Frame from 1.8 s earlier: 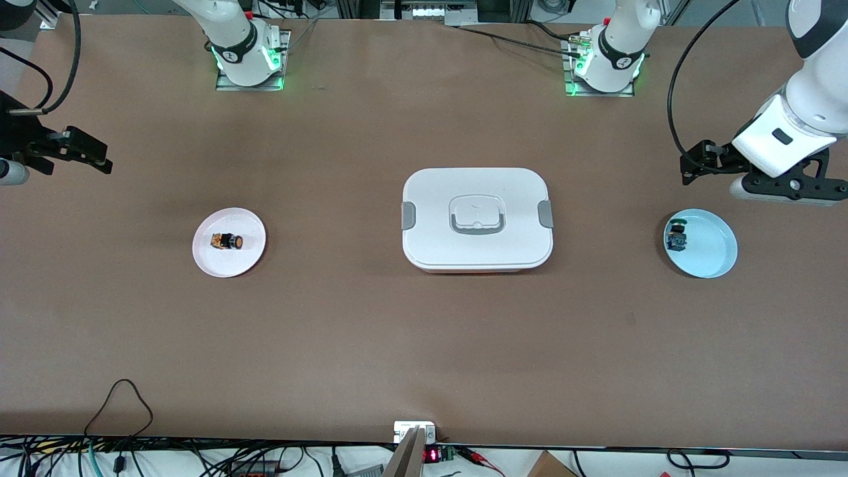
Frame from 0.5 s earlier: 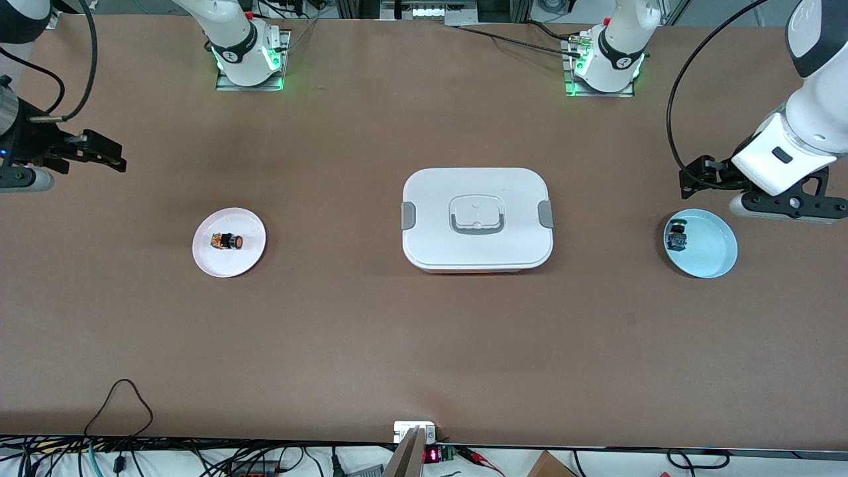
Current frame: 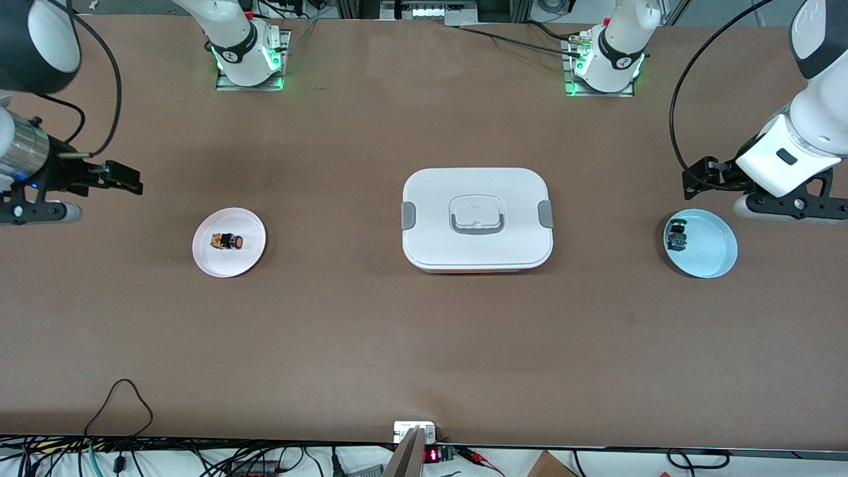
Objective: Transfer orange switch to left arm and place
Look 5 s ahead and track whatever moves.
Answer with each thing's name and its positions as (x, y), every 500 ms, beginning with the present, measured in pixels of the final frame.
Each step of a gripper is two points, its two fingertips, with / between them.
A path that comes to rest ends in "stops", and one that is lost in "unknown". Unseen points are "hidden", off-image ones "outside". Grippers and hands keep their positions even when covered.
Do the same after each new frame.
orange and black switch: (227, 241) (227, 241) (227, 241) (227, 241) (227, 241) (227, 241) (227, 241) (227, 241) (233, 240) (250, 238) (266, 235)
robot's right gripper: (90, 192)/(139, 191) (118, 214)/(164, 212) (161, 227)/(202, 224) (189, 237)/(225, 235) (200, 242)/(235, 240) (208, 241)/(241, 241) (210, 240)/(243, 239) (215, 240)/(240, 240) (214, 241)/(240, 240) (201, 255)/(231, 246) (251, 251)/(278, 230)

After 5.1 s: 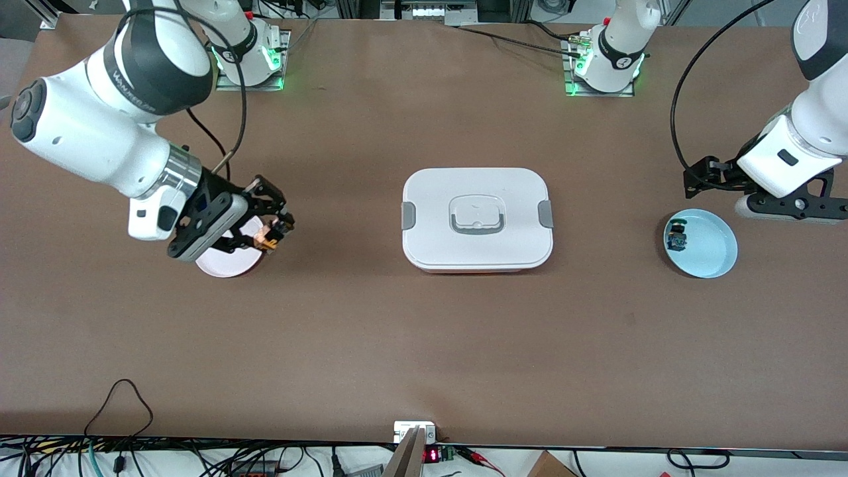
orange and black switch: (270, 235) (311, 215) (355, 191) (401, 168) (424, 163) (447, 158) (447, 158) (447, 158) (447, 158) (455, 163) (509, 194)
robot's left gripper: (688, 194)/(742, 198) (657, 176)/(705, 184) (623, 168)/(653, 177) (577, 156)/(580, 169) (517, 171)/(513, 184) (477, 172)/(476, 182) (451, 160)/(455, 170) (441, 159)/(443, 164) (440, 159)/(442, 164) (444, 162)/(446, 168) (495, 190)/(505, 198)
robot's right gripper: (263, 246)/(289, 222) (309, 235)/(324, 198) (360, 212)/(364, 172) (416, 190)/(414, 148) (438, 187)/(438, 146) (455, 180)/(454, 140) (456, 181)/(455, 141) (456, 181)/(456, 142) (454, 184)/(454, 140) (441, 195)/(443, 142) (359, 222)/(362, 168)

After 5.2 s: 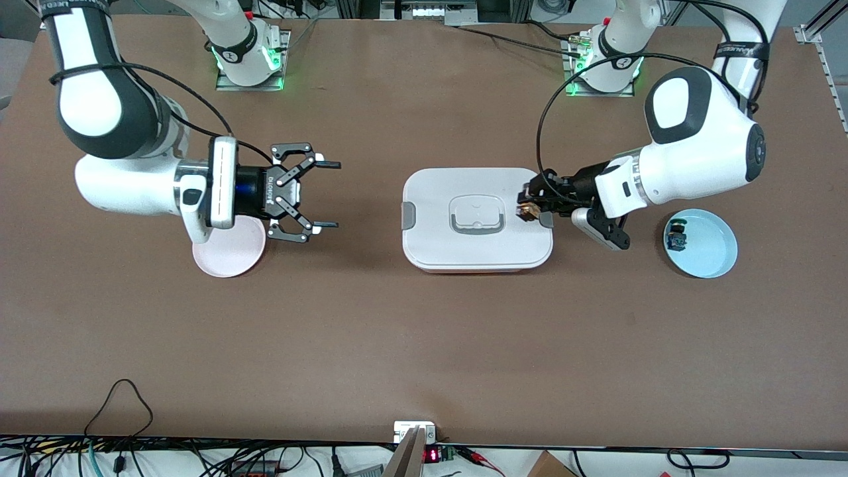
orange and black switch: (530, 205) (584, 211) hidden hidden hidden (712, 244) stops
robot's left gripper: (519, 199)/(532, 208) (576, 201)/(590, 213) (667, 213)/(677, 229) (716, 235)/(722, 251) (707, 242)/(711, 257) (710, 239)/(713, 255) (712, 236)/(716, 257) (714, 228)/(719, 262) (721, 211)/(731, 247) (697, 180)/(722, 215) (631, 158)/(672, 182)
robot's right gripper: (339, 222)/(341, 167) (322, 208)/(325, 157) (286, 208)/(304, 179) (210, 188)/(248, 180) (104, 192)/(153, 192) (55, 178)/(108, 182) (75, 182)/(125, 185) (67, 178)/(118, 180) (62, 178)/(114, 180) (67, 178)/(119, 179) (62, 171)/(115, 172)

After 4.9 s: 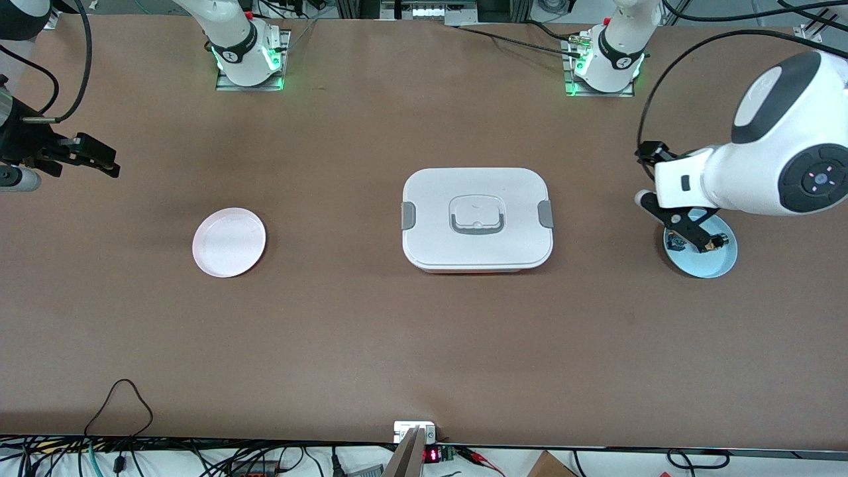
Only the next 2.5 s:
robot's left gripper: (643, 159)/(680, 186) (604, 160)/(653, 169) (657, 217)/(706, 209) (708, 190)/(762, 186) (703, 181)/(756, 178) (701, 177)/(754, 175)

